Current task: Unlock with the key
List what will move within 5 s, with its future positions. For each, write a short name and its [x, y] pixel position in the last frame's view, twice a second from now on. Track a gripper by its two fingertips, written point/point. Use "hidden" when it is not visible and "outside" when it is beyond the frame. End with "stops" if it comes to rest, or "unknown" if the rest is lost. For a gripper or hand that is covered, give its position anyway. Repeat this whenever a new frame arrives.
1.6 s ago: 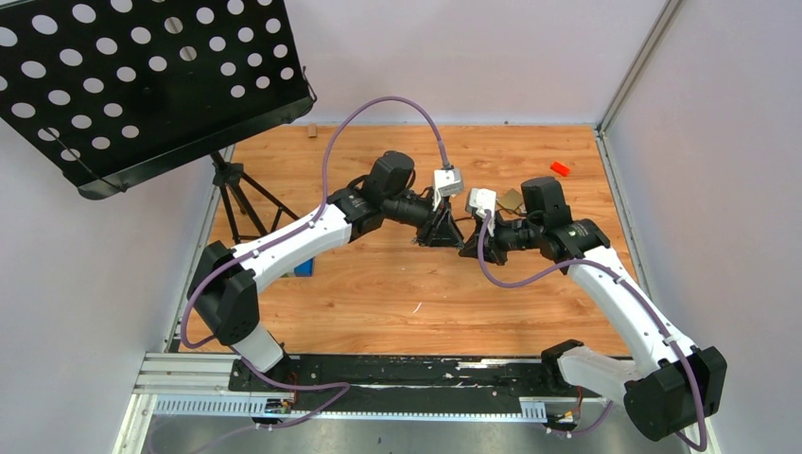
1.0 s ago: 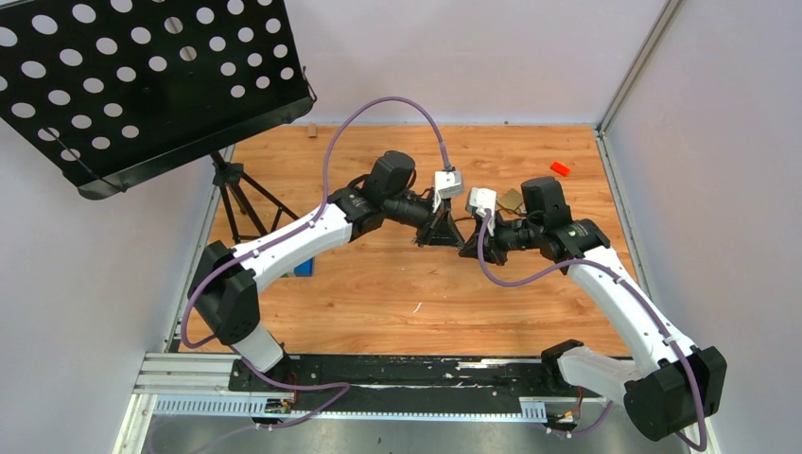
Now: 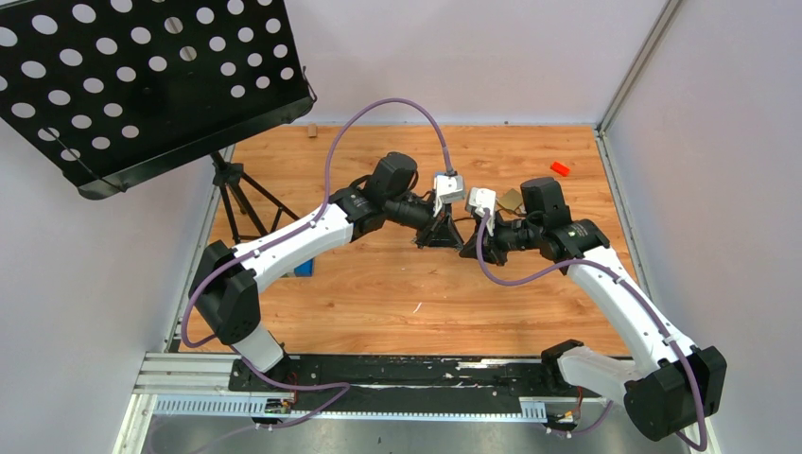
small silver key: hidden hidden [452, 250] [428, 239] [393, 247] [385, 253] [382, 256] stops
robot's left gripper: [463, 246]/[463, 246] [462, 247]/[462, 247] [454, 245]/[454, 245] [429, 232]/[429, 232] [391, 244]/[391, 244] [384, 254]/[384, 254] stops
robot's right gripper: [460, 253]/[461, 252] [461, 254]/[461, 253] [461, 253]/[462, 245] [460, 248]/[468, 226] [429, 206]/[441, 188] [405, 182]/[420, 168] [401, 196]/[416, 186] [401, 196]/[412, 189] [410, 203]/[416, 198] [420, 221]/[431, 212] [422, 227]/[436, 216]

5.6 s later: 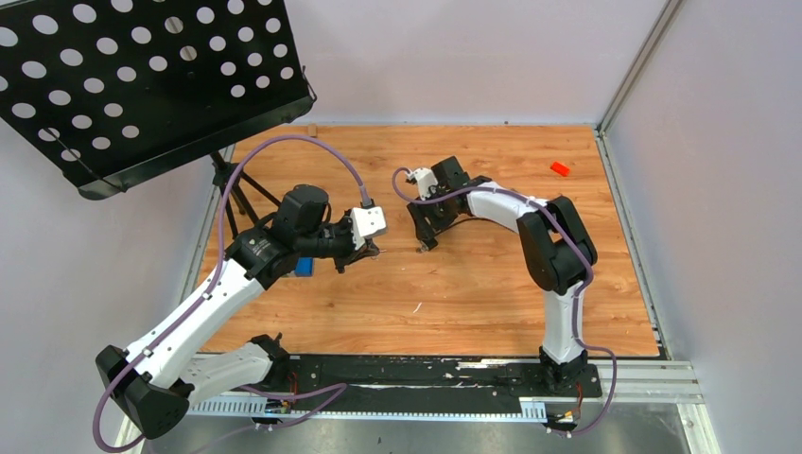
small silver key: [377, 255] [380, 252] [378, 252] [377, 252] [376, 252] [376, 252] [376, 252] [376, 251] [379, 248] [382, 244] [399, 247]
robot's left gripper: [379, 252]/[379, 252] [378, 251]/[378, 251] [377, 250]/[377, 250] [377, 250]/[377, 250] [377, 250]/[377, 250] [377, 249]/[377, 249] [377, 249]/[377, 249] [376, 249]/[376, 249] [376, 248]/[376, 248] [378, 245]/[378, 245] [395, 245]/[395, 245]
robot's right gripper: [419, 238]/[432, 227] [416, 244]/[428, 232] [420, 222]/[430, 203] [429, 233]/[433, 209] [428, 229]/[429, 208] [425, 228]/[426, 216] [424, 232]/[426, 218] [424, 230]/[424, 221] [424, 232]/[425, 222] [425, 215]/[427, 204] [443, 244]/[444, 230]

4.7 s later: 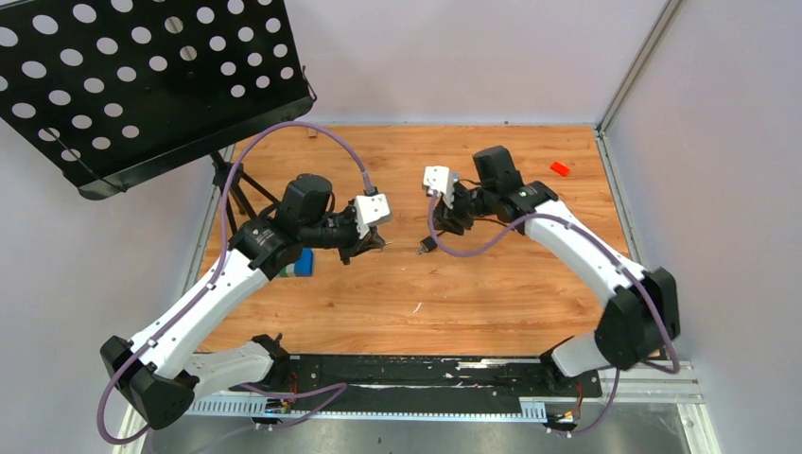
small brass padlock: hidden hidden [467, 245] [466, 253] [466, 259] [466, 261] [466, 262] hidden hidden hidden hidden
small silver key: [385, 245] [411, 248] [434, 257] [442, 257] [444, 259] [445, 261] [446, 262] hidden hidden hidden hidden
robot's left gripper: [384, 244]/[384, 244] [413, 245]/[413, 245] [436, 253]/[436, 253] [442, 255]/[442, 255] [444, 257]/[444, 257] [447, 259]/[447, 259] [440, 259]/[440, 259] [438, 277]/[438, 277] [433, 295]/[433, 295] [430, 292]/[430, 292] [431, 300]/[431, 300]
robot's right gripper: [433, 225]/[435, 212] [448, 255]/[449, 239] [459, 253]/[461, 237] [460, 260]/[460, 244] [460, 267]/[459, 251] [460, 269]/[459, 253] [457, 277]/[454, 261] [449, 289]/[443, 274] [447, 298]/[441, 284] [445, 307]/[436, 294] [445, 309]/[437, 296]

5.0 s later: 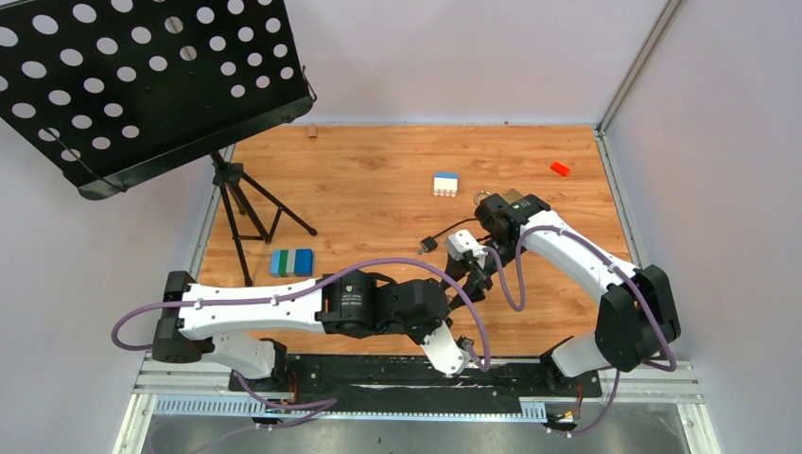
robot's right gripper: [445, 309]/[437, 296] [445, 308]/[436, 296] [445, 308]/[436, 296] [445, 308]/[436, 296] [444, 306]/[436, 294] [444, 306]/[436, 294] [443, 302]/[436, 291] [442, 295]/[435, 283] stops

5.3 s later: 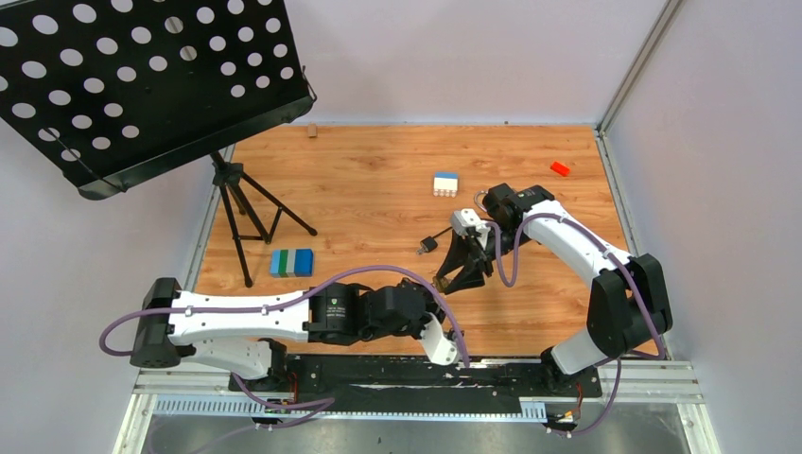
small brass padlock: [442, 282] [441, 282] [439, 283] [439, 288] [439, 291] [438, 293] [437, 295] [437, 297] stops
robot's left gripper: [432, 287]/[432, 287] [431, 288]/[431, 288] [429, 287]/[429, 287] [432, 292]/[432, 292] [433, 295]/[433, 295] [433, 297]/[433, 297] [430, 302]/[430, 302] [429, 305]/[429, 305] stops
robot's right gripper: [444, 291]/[437, 279] [442, 290]/[435, 278] [442, 290]/[435, 278] [440, 295]/[433, 283] [441, 297]/[434, 286] [441, 299]/[433, 288] [441, 303]/[432, 291] [440, 305]/[432, 294] [440, 306]/[432, 294] [442, 310]/[433, 298] [442, 316]/[432, 305]

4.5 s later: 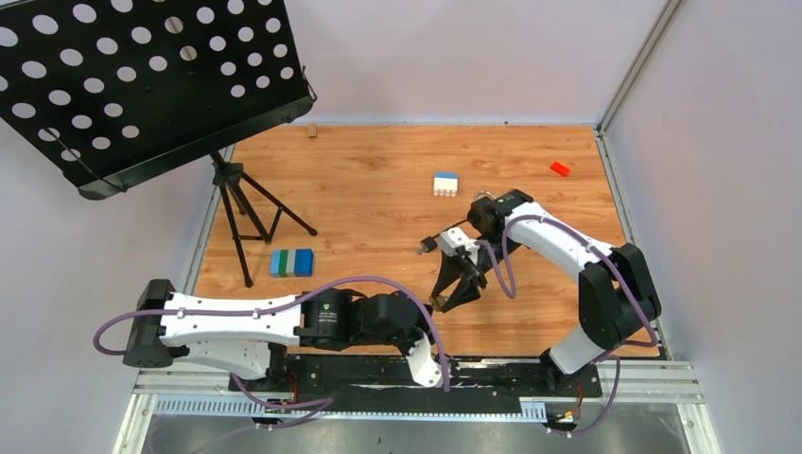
robot's left gripper: [431, 309]/[431, 309] [426, 308]/[426, 308] [426, 306]/[426, 306] [425, 304]/[425, 304] [426, 304]/[426, 304] [434, 304]/[434, 304] [427, 298]/[427, 298] [427, 299]/[427, 299] [427, 299]/[427, 299] [427, 298]/[427, 298] [420, 291]/[420, 291]

